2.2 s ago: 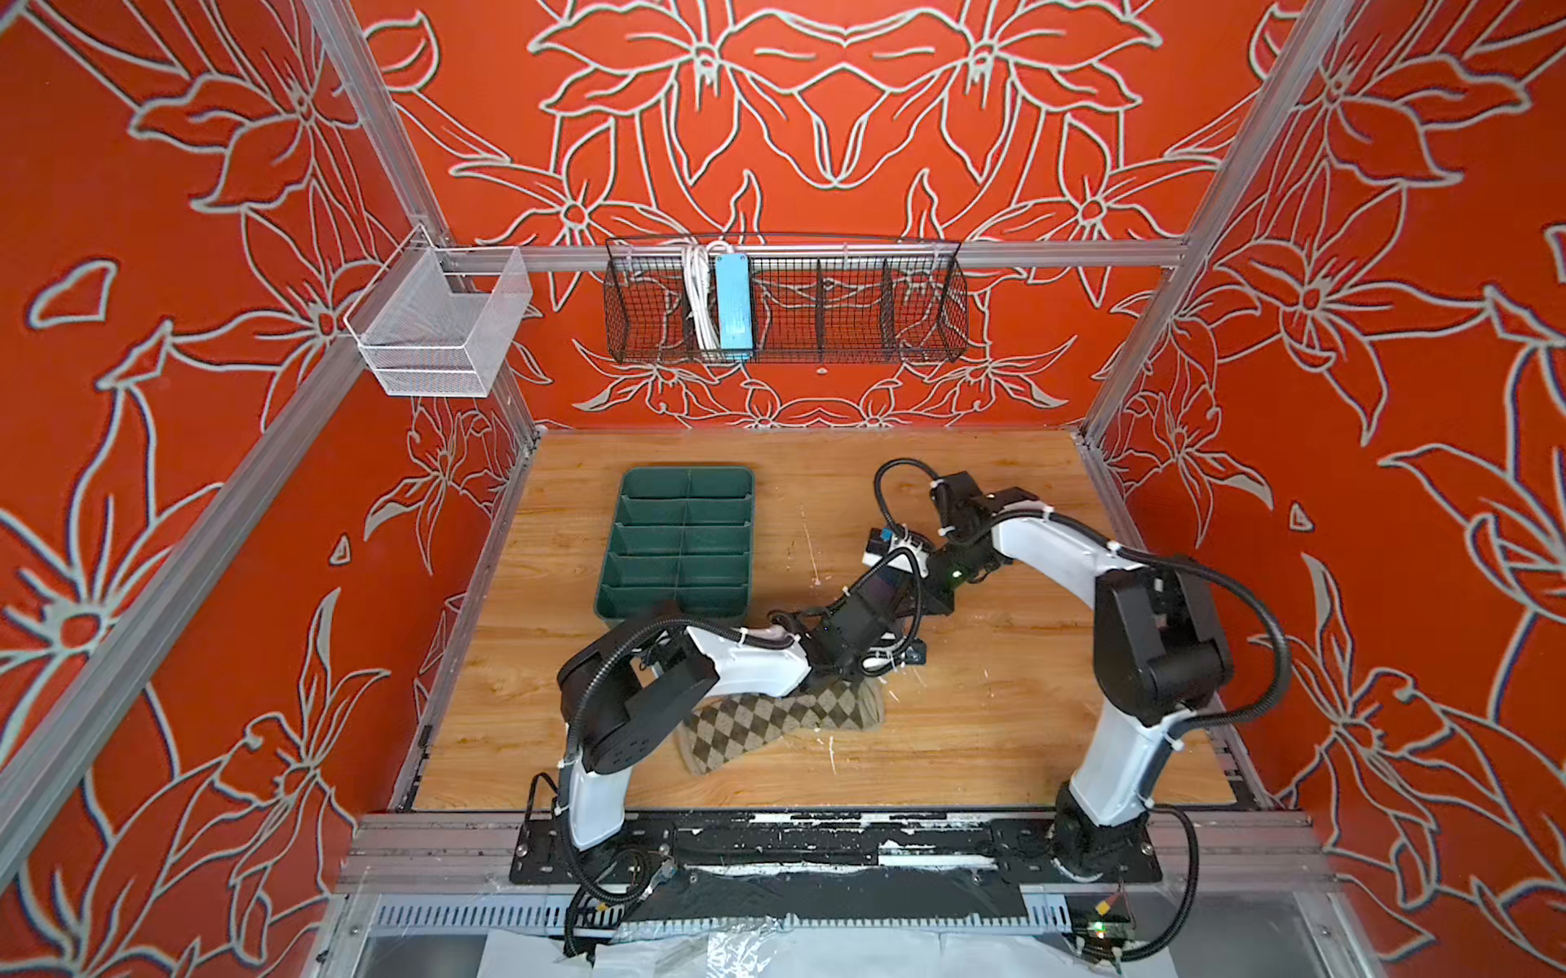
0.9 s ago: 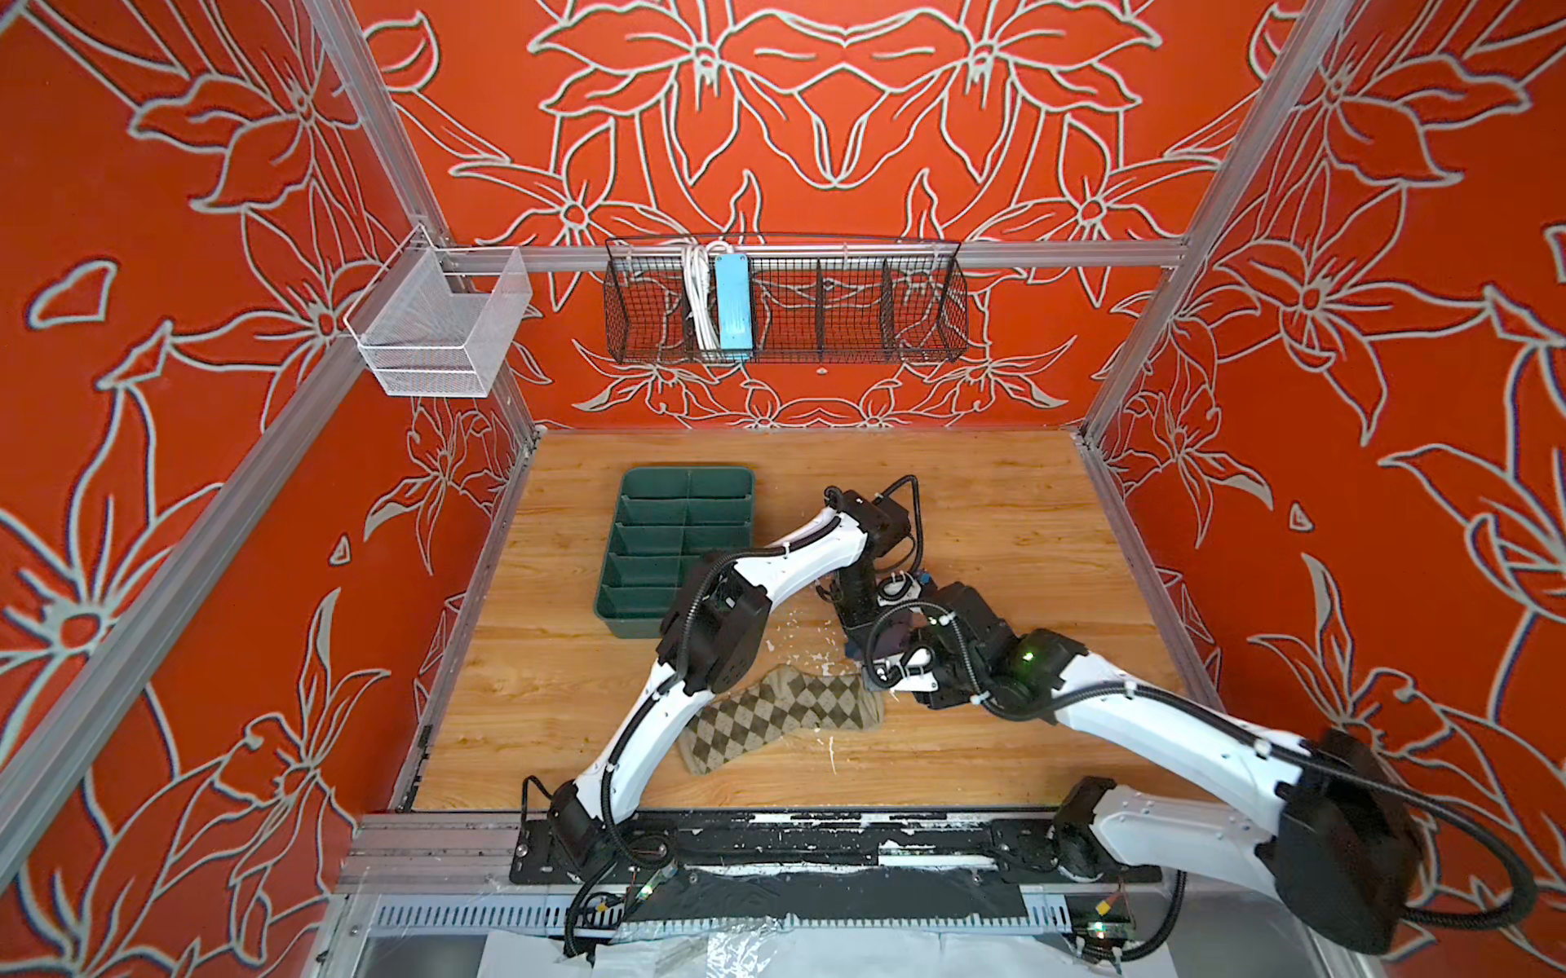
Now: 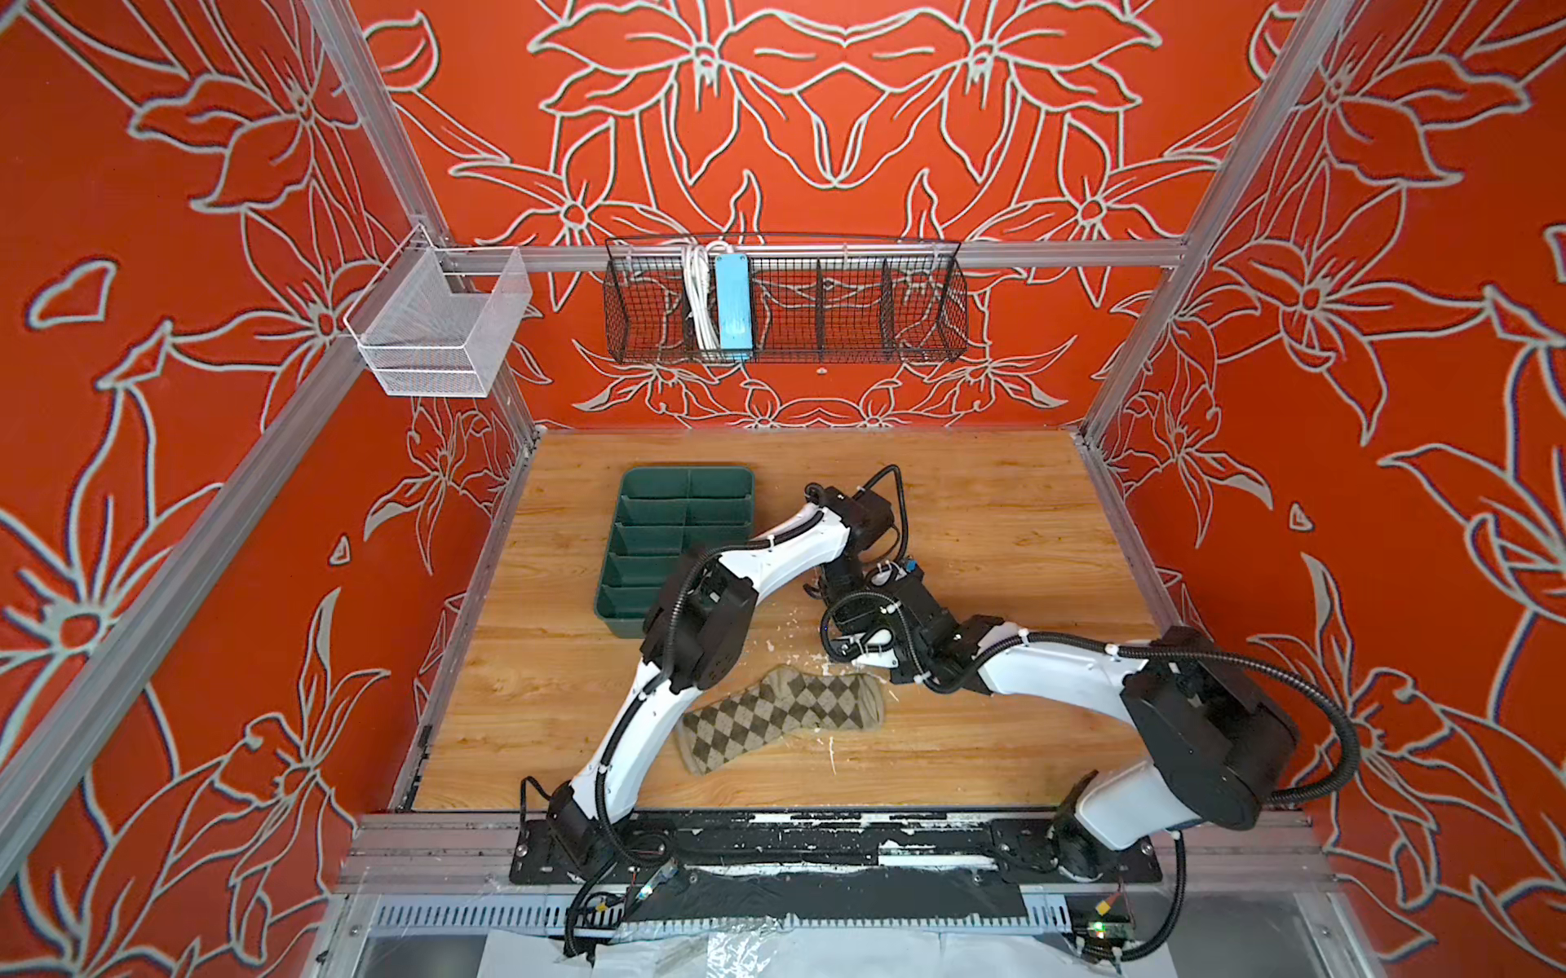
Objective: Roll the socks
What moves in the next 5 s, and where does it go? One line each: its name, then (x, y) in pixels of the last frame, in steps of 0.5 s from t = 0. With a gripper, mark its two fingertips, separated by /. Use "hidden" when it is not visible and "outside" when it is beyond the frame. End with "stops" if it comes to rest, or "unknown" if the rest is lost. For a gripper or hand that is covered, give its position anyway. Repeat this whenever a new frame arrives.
left gripper: (839, 623)/(854, 621) (766, 577)/(784, 561) (833, 610)/(847, 617) (880, 624)/(894, 638) (888, 616)/(900, 629) (881, 617)/(893, 630) (860, 637)/(876, 638) (854, 637)/(869, 633) (850, 629)/(864, 625) (834, 620)/(849, 615) (777, 625)/(802, 603)
right gripper: (849, 631)/(861, 650) (868, 635)/(881, 650) (888, 625)/(905, 640) (897, 616)/(914, 629) (914, 614)/(937, 628) (954, 545)/(993, 587) (952, 569)/(1002, 617) (893, 631)/(921, 668) (860, 639)/(873, 661) (848, 632)/(860, 651) (862, 639)/(878, 657)

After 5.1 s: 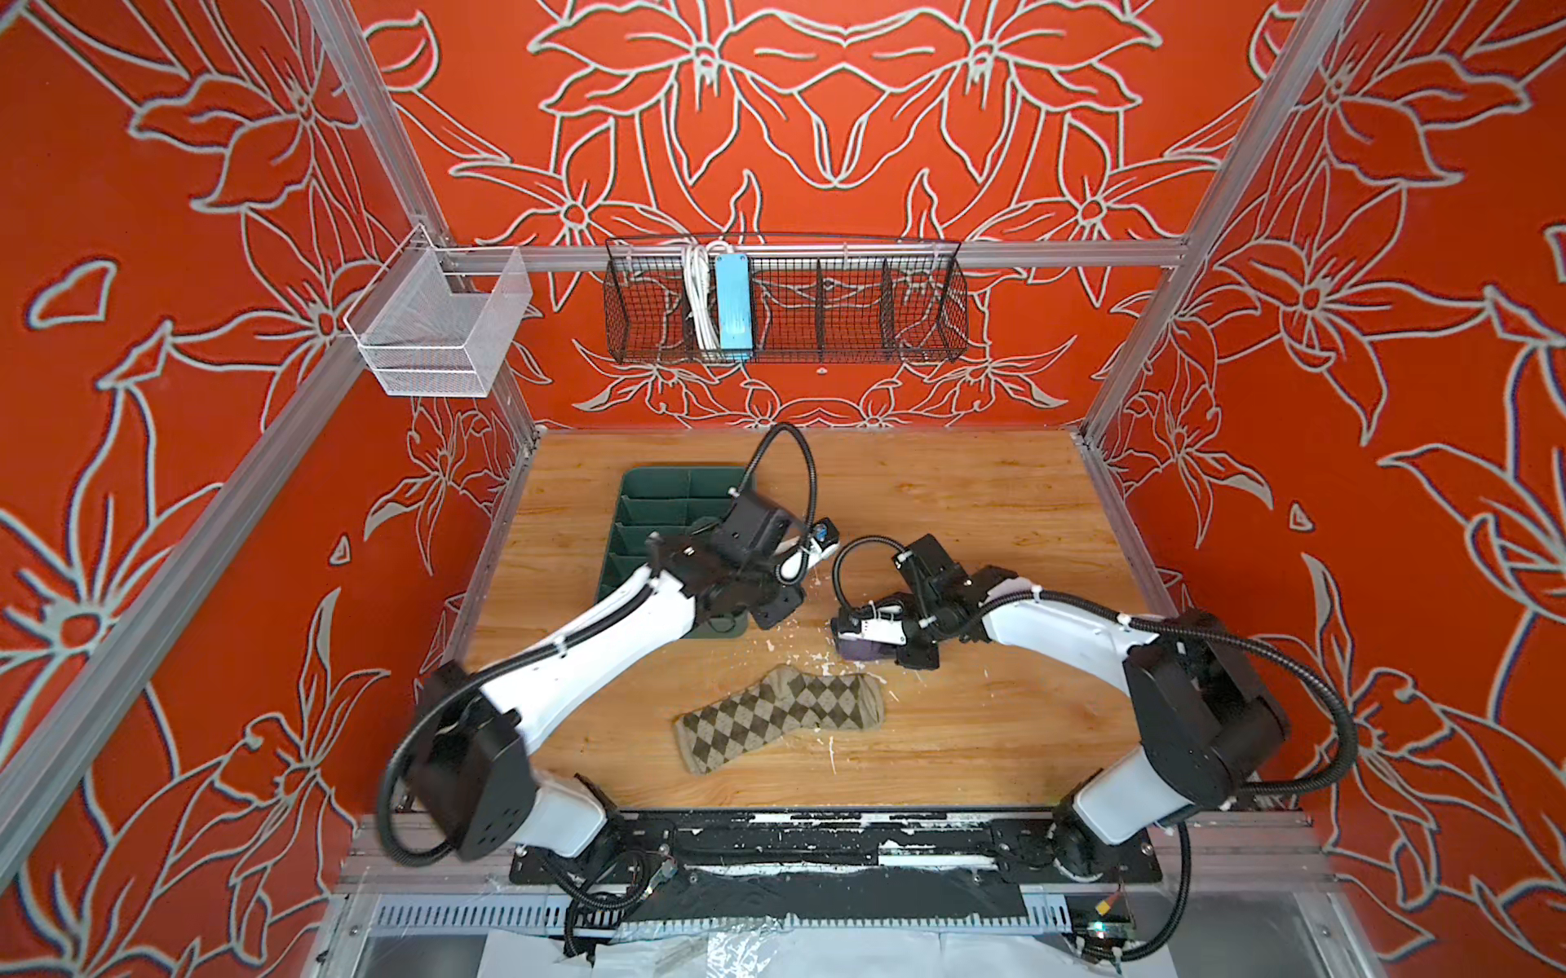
left gripper: (768, 626)/(795, 601) (844, 636)/(859, 655) (878, 636)/(893, 645) (871, 623)/(883, 636) (850, 631)/(866, 628) (765, 606)/(782, 599) (711, 580)/(728, 575) (711, 560)/(728, 557) (714, 567)/(733, 565) stops
right gripper: (864, 641)/(881, 658) (886, 628)/(903, 641) (893, 621)/(910, 631) (900, 611)/(925, 633) (947, 580)/(981, 629) (984, 574)/(964, 628) (934, 605)/(900, 647) (899, 599)/(868, 640) (901, 592)/(873, 639) (904, 584)/(875, 634) (907, 573)/(874, 620)

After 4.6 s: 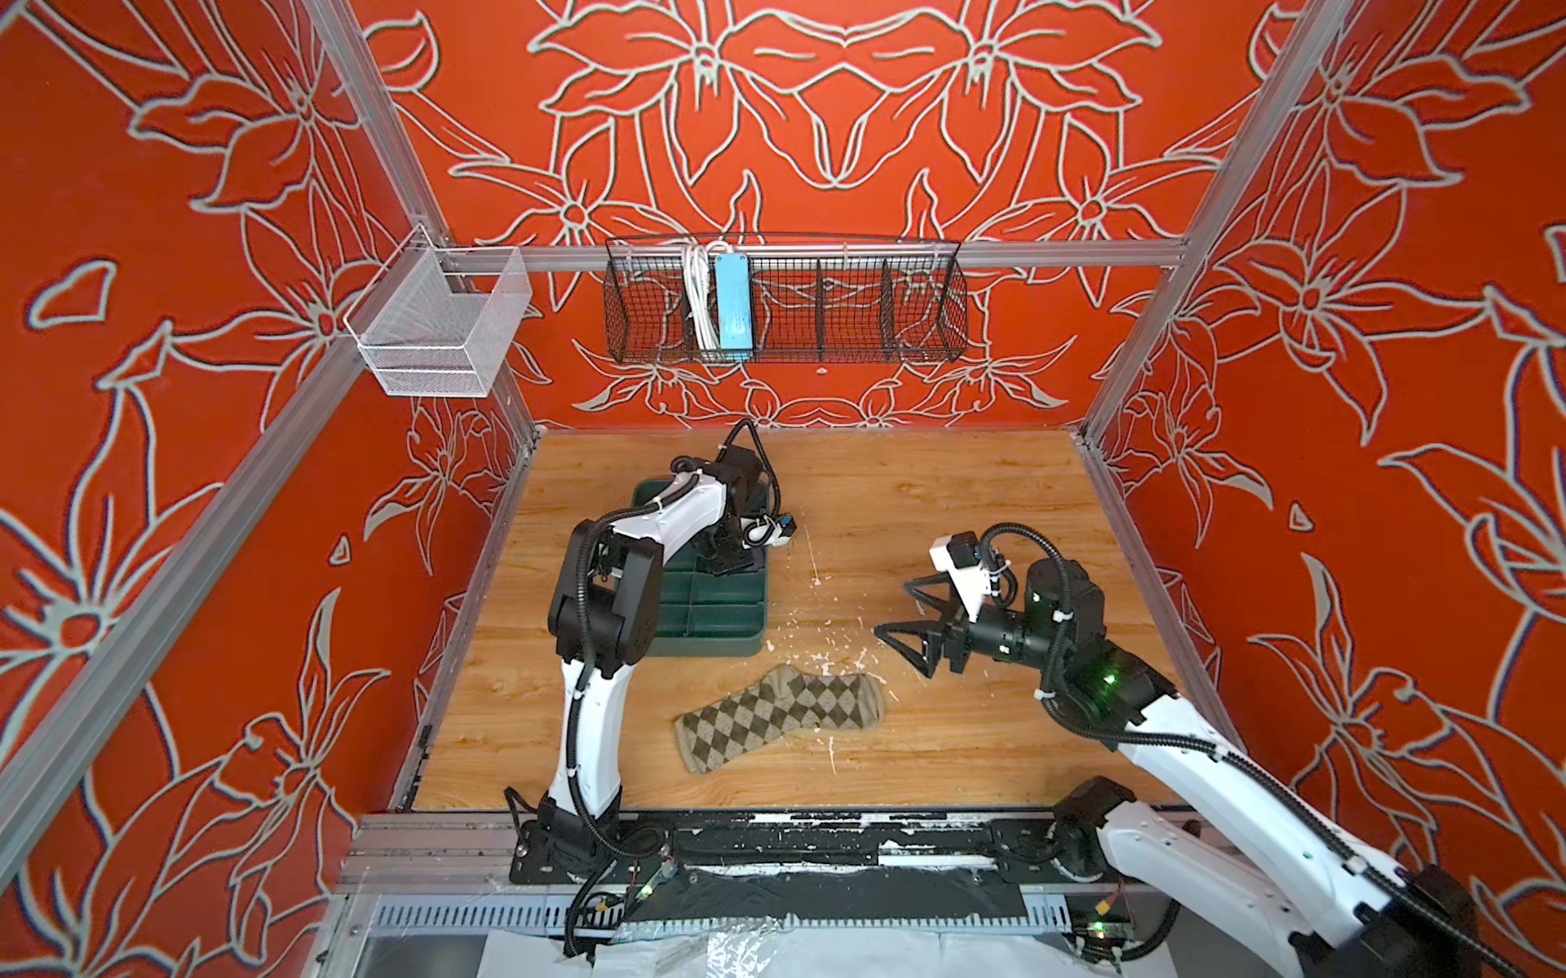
purple sock: hidden hidden (741, 560) (739, 560) (736, 560) (732, 560) (739, 560) (850, 577) (961, 593) (989, 597) (996, 598)
green divided tray: (697, 565) (697, 565) (697, 565) (697, 565) (697, 565) (697, 565) (710, 575) (820, 586) (930, 597) (956, 596) (961, 591)
left gripper: (722, 570)/(741, 567) (722, 567)/(741, 565) (712, 565)/(739, 560) (719, 548)/(726, 573) (727, 531)/(712, 587) (705, 579)/(692, 633) (712, 582)/(700, 631) (716, 581)/(704, 627) (721, 580)/(709, 624) stops
right gripper: (905, 582)/(874, 631) (908, 570)/(874, 616) (908, 560)/(871, 606) (867, 539)/(858, 578) (827, 518)/(844, 550) (761, 538)/(766, 562) (766, 535)/(776, 557) (876, 559)/(889, 579) (986, 582)/(1003, 600) (963, 618)/(979, 638) (907, 658)/(921, 681)

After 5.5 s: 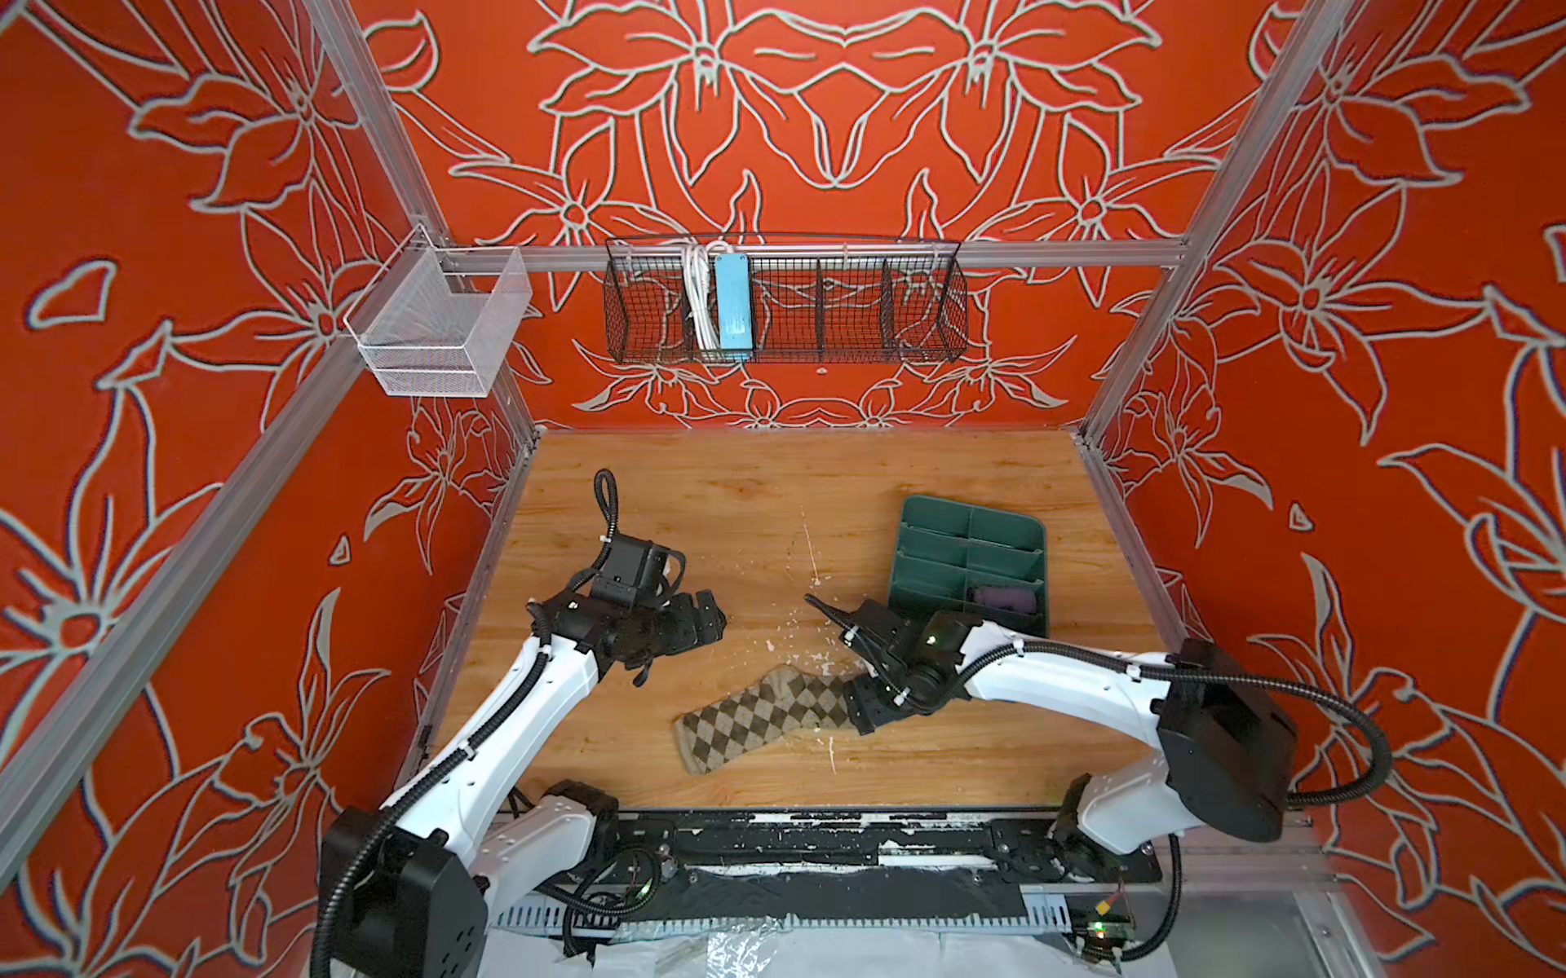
brown argyle sock: (778, 716) (779, 681) (780, 647) (780, 619) (780, 619) (780, 619) (790, 623) (801, 629) stops
left gripper: (712, 594)/(724, 633) (713, 596)/(723, 635) (714, 598)/(721, 637) (713, 600)/(720, 643) (703, 606)/(726, 666) (694, 612)/(731, 690) (712, 634)/(730, 720) (745, 662)/(747, 736) (790, 680)/(804, 703) (796, 682)/(809, 697) (791, 693)/(806, 698)
right gripper: (851, 697)/(864, 724) (834, 645)/(847, 667) (817, 594)/(831, 610) (800, 563)/(814, 576) (785, 617)/(799, 633) (771, 671)/(784, 690) (789, 687)/(805, 700) (811, 692)/(831, 699) (817, 691)/(836, 698) (823, 693)/(842, 704) (833, 702)/(851, 722)

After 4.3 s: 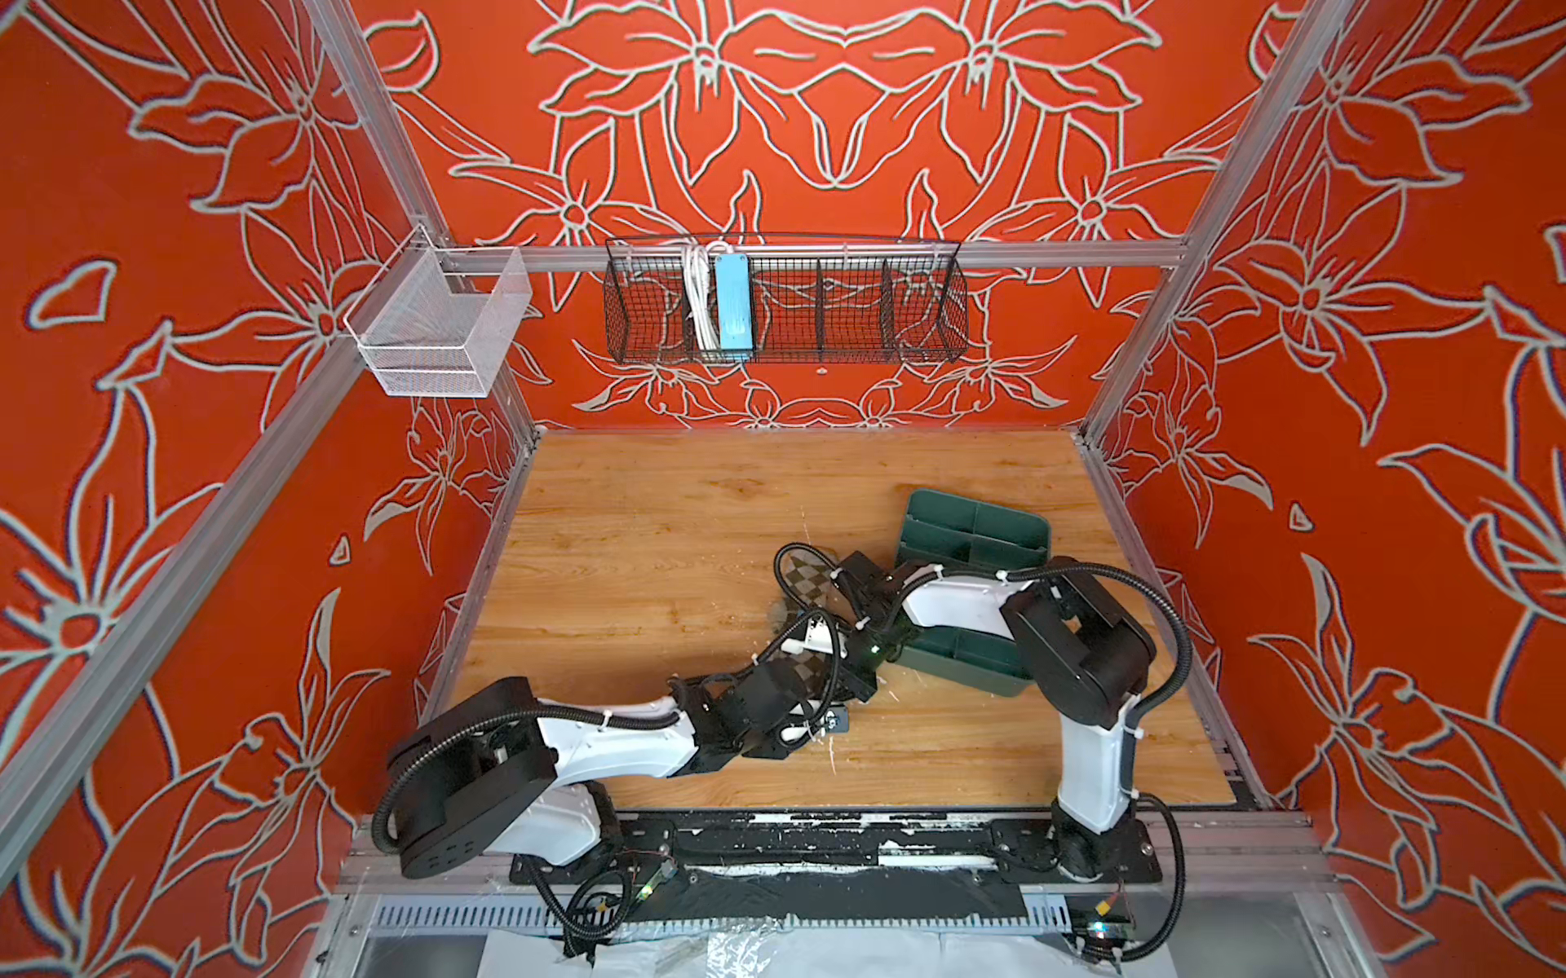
left gripper: (798, 677)/(810, 697) (793, 688)/(807, 698) (788, 700)/(804, 699) (782, 701)/(800, 696) (776, 696)/(797, 691) (734, 618)/(761, 657) (755, 658)/(772, 698) (802, 700)/(817, 719) (813, 700)/(829, 713) (780, 719)/(802, 719) (778, 722)/(799, 716)
right gripper: (820, 689)/(839, 697) (829, 699)/(847, 715) (838, 708)/(856, 733) (832, 707)/(847, 734) (816, 700)/(828, 721) (805, 702)/(821, 716) (809, 703)/(830, 715) (814, 695)/(834, 706) (833, 669)/(853, 683) (888, 627)/(908, 665) (846, 691)/(865, 719)

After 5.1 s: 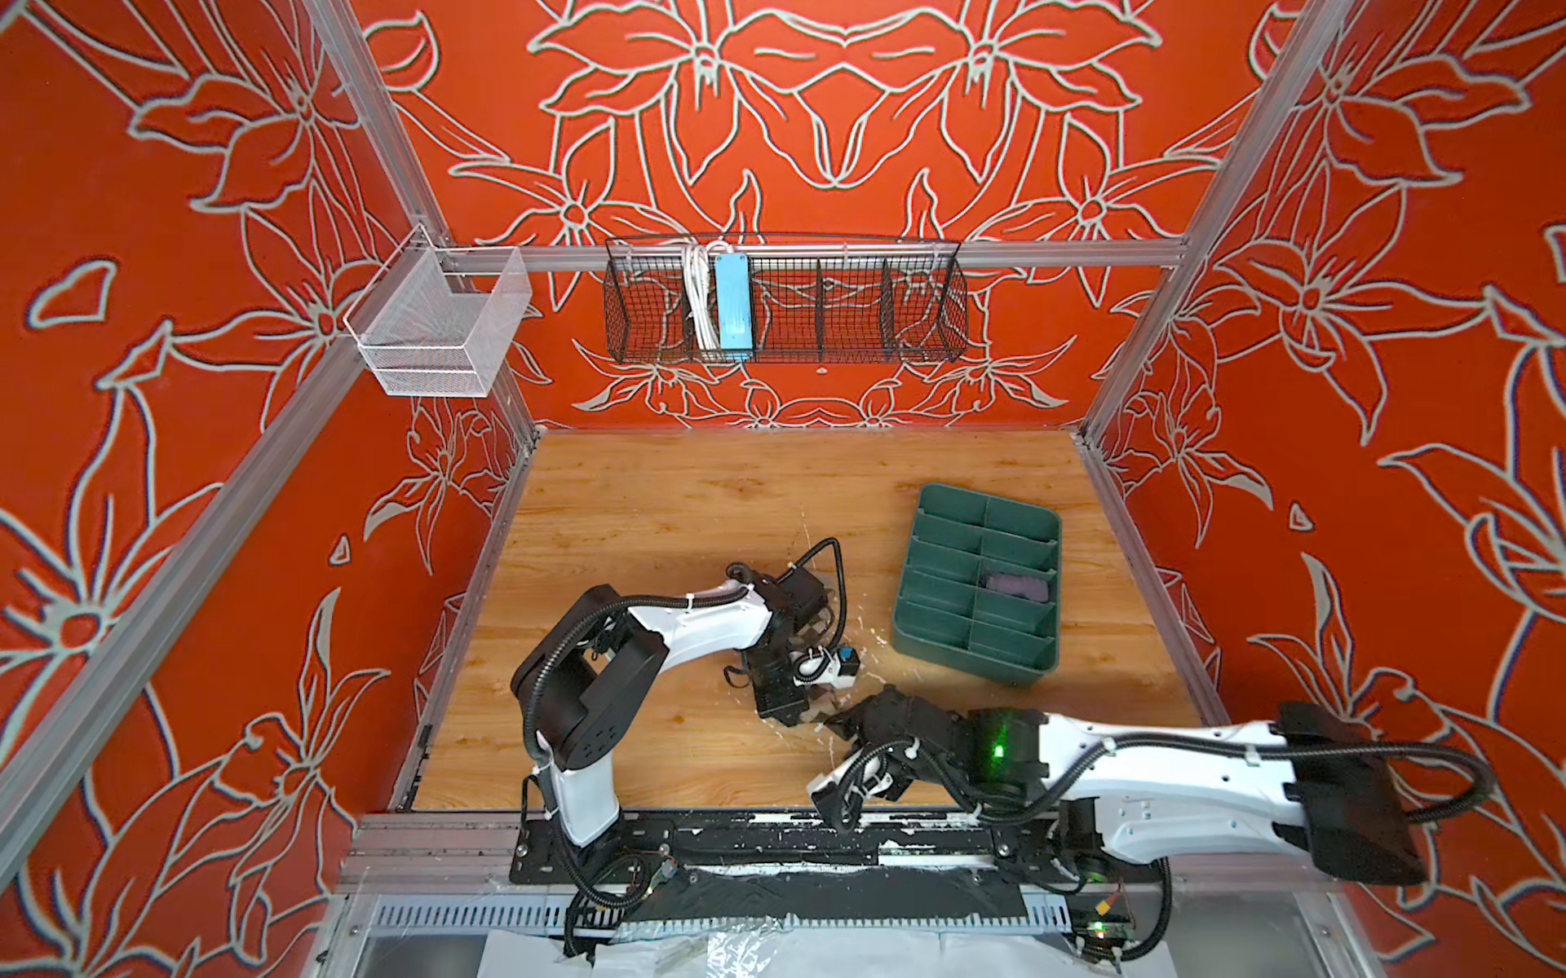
left gripper: (780, 721)/(800, 714) (780, 721)/(800, 714) (778, 719)/(798, 711) (748, 676)/(768, 693) (699, 608)/(729, 668) (705, 609)/(741, 669) (780, 678)/(797, 700) (795, 682)/(810, 699) (768, 726)/(790, 721) (788, 702)/(810, 702) (794, 708)/(814, 703)
right gripper: (825, 719)/(844, 741) (805, 711)/(817, 729) (795, 704)/(807, 724) (797, 708)/(816, 727) (804, 718)/(829, 733) (806, 711)/(827, 722) (814, 701)/(834, 708) (820, 685)/(839, 694) (866, 628)/(903, 655) (876, 667)/(896, 709) (837, 707)/(850, 732)

